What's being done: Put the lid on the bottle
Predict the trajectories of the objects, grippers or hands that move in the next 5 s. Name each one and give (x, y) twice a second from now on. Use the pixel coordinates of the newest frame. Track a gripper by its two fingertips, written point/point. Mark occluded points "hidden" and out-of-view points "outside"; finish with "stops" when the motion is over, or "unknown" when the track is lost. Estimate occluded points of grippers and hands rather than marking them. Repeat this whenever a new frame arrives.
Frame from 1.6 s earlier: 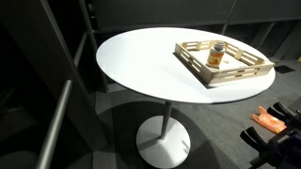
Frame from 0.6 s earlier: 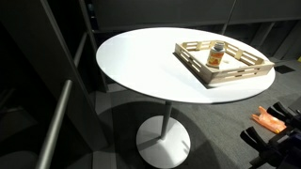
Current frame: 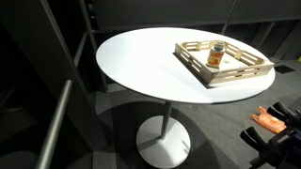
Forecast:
gripper: outside outside outside outside outside outside outside (287, 10)/(270, 8) (285, 6)/(267, 4) (283, 16)/(263, 14) (281, 27)/(256, 25)

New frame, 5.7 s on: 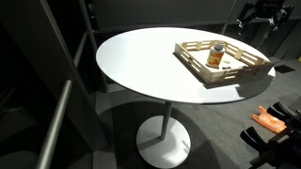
white bottle lid: (227, 59) (227, 59) (227, 59) (227, 59) (227, 59) (227, 59) (227, 57) (228, 55) (229, 46) (231, 33) (227, 28)
gripper: (266, 37)/(241, 35) (252, 43)/(229, 41) (242, 48)/(221, 46) (238, 51)/(217, 48) (239, 56)/(219, 52) (238, 60)/(218, 56) (235, 61)/(218, 58) (230, 61)/(221, 59) (232, 49)/(223, 47) (235, 34)/(225, 32) (231, 30)/(222, 28)

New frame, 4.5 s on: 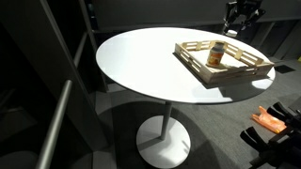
white bottle lid: (231, 33) (227, 28) (228, 29) (228, 30) (227, 34) (225, 37) (224, 40) (222, 41) stops
gripper: (235, 35)/(225, 33) (231, 30)/(222, 28) (230, 30)/(221, 29) (231, 31)/(221, 30) (231, 37)/(222, 36) (228, 39)/(219, 38) (227, 41)/(218, 40) (225, 42)/(216, 41) (224, 42)/(215, 41) stops

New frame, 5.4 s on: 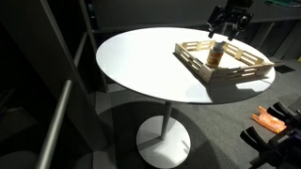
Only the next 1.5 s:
gripper: (228, 41)/(210, 38) (230, 39)/(213, 37) (251, 24)/(234, 26) outside

